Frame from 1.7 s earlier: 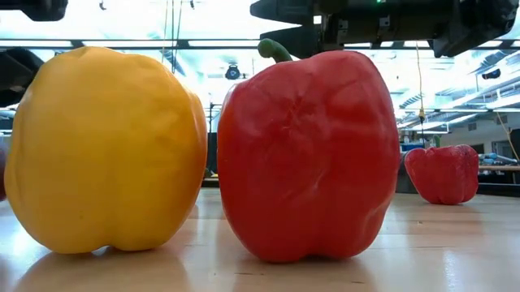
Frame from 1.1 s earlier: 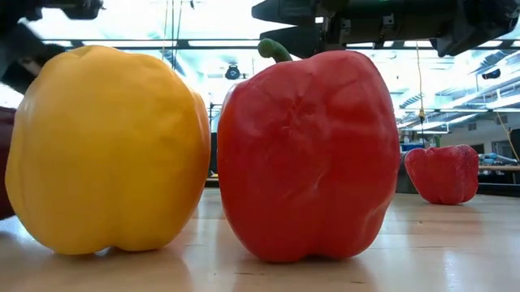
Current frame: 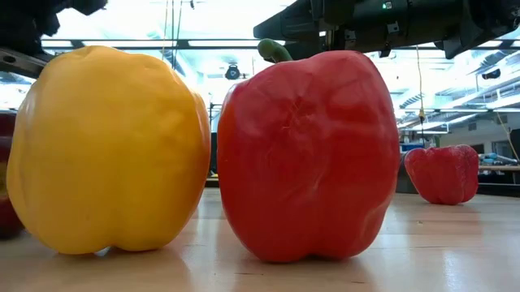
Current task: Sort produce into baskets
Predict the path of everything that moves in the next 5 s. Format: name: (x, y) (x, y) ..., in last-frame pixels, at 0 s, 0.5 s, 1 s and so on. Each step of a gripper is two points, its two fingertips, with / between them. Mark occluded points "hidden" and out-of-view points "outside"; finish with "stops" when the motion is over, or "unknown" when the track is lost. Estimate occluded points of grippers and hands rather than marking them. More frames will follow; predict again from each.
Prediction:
robot's left gripper: (83, 154)/outside (67, 164)/outside (174, 76)/(145, 63) (254, 106)/(256, 102) (288, 148)/(292, 149) (306, 160)/(313, 163) (307, 133)/(304, 125) (261, 120)/(257, 112) (224, 107)/(224, 101) (217, 118)/(216, 114) (215, 120)/(214, 117)
robot's right gripper: (255, 31)/(264, 55) (255, 31)/(264, 55) (278, 20)/(292, 36) (340, 54)/(352, 68) (369, 94)/(383, 105) (390, 110)/(404, 119) (352, 106)/(362, 112) (330, 124)/(331, 124) (314, 147)/(299, 136) (314, 168)/(294, 160) (322, 175)/(307, 170)

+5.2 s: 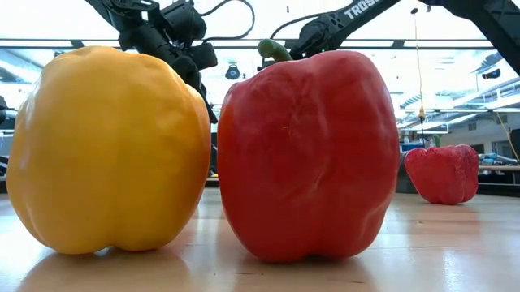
dark red apple: hidden hidden hidden hidden hidden hidden (422, 149) (433, 155) (436, 157) hidden hidden
robot's left gripper: (215, 121)/(213, 117) (216, 120)/(214, 117) (218, 118)/(215, 116) (216, 116)/(219, 117) (215, 118)/(218, 118) (214, 118)/(218, 118) (209, 123)/(212, 123) (207, 124)/(210, 124) (205, 126)/(208, 126) (206, 125)/(210, 124) (210, 123)/(213, 123)
robot's right gripper: (324, 175)/(312, 172) (339, 174)/(326, 172) (345, 180)/(336, 179) (322, 149)/(319, 154) (345, 127)/(351, 132) (378, 116)/(395, 116) (409, 144)/(431, 140) (426, 155)/(451, 150) (405, 135)/(439, 138) (423, 141)/(427, 141) (421, 144)/(423, 144)

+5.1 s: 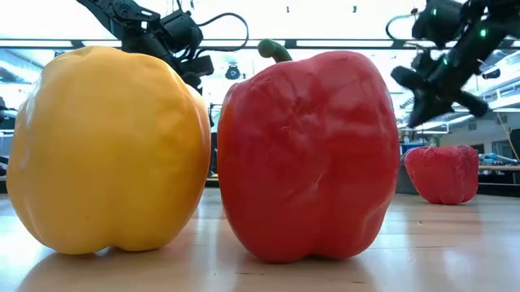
robot's left gripper: (208, 124)/(212, 125) (201, 138)/(203, 137) (185, 157)/(181, 156) (161, 121)/(153, 117) (22, 110)/outside outside outside outside outside outside (57, 76)/(57, 75)
robot's right gripper: (408, 128)/(411, 129) (347, 89)/(349, 93) (309, 64)/(311, 73) (268, 71)/(271, 80) (230, 92)/(234, 97) (223, 94)/(229, 98) (223, 93)/(229, 97) (222, 89)/(227, 93) (221, 89)/(227, 93) (224, 89)/(230, 93) (225, 91)/(231, 94)

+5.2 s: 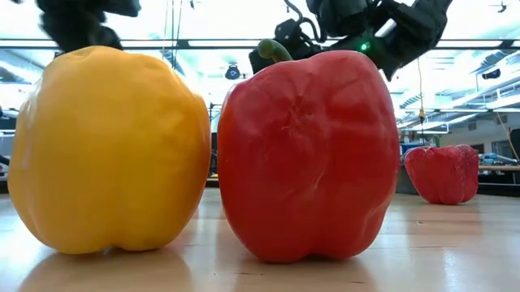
yellow-orange fruit: hidden (203, 118) hidden hidden (390, 102) (392, 142) (399, 151) stops
robot's left gripper: (99, 84)/(99, 84) (212, 93)/(212, 93) (276, 123)/(276, 123) (343, 86)/(343, 86) (368, 82)/(368, 82) (377, 125)/(377, 125) (378, 132)/(381, 130) (364, 103)/(365, 94) (333, 95)/(334, 87) (310, 56)/(308, 45) (292, 39)/(292, 27)
robot's right gripper: (241, 105)/(248, 108) (311, 94)/(316, 94) (366, 119)/(372, 117) (410, 100)/(419, 97) (415, 92)/(425, 90) (415, 92)/(426, 91) (417, 95)/(427, 94) (406, 88)/(416, 87) (397, 83)/(406, 84) (380, 77)/(387, 79) (378, 78)/(383, 80)

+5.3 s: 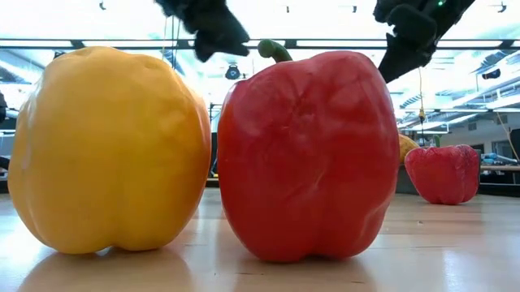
wrinkled red bell pepper: (442, 174) (442, 174) (442, 174) (442, 173) (440, 171) (447, 117) hidden hidden hidden hidden hidden
robot's left gripper: (250, 52)/(251, 40) (210, 87)/(209, 77) (200, 112)/(199, 102) (200, 112)/(199, 103) (204, 107)/(202, 97) (211, 94)/(209, 84) (213, 104)/(212, 95) (219, 109)/(217, 100) stops
robot's right gripper: (372, 85)/(375, 87) (419, 123)/(419, 122) (444, 123)/(441, 126) (443, 146)/(438, 145) (435, 142)/(435, 142) (451, 61)/(451, 61) outside outside outside outside outside

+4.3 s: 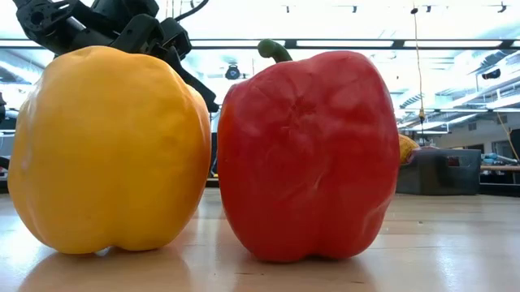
robot's left gripper: (219, 106)/(216, 96) (217, 110)/(214, 100) (218, 108)/(215, 98) (216, 112)/(213, 103) (214, 119)/(213, 114) (202, 135)/(201, 132) (207, 126)/(208, 123) (213, 116)/(213, 113) (216, 106)/(217, 103) (217, 105)/(217, 100) (224, 88)/(225, 83)
robot's right gripper: outside outside outside (356, 69)/(365, 73) (228, 87)/(237, 92) (233, 133)/(243, 135) (236, 137)/(237, 137) (288, 66)/(288, 66) outside outside outside

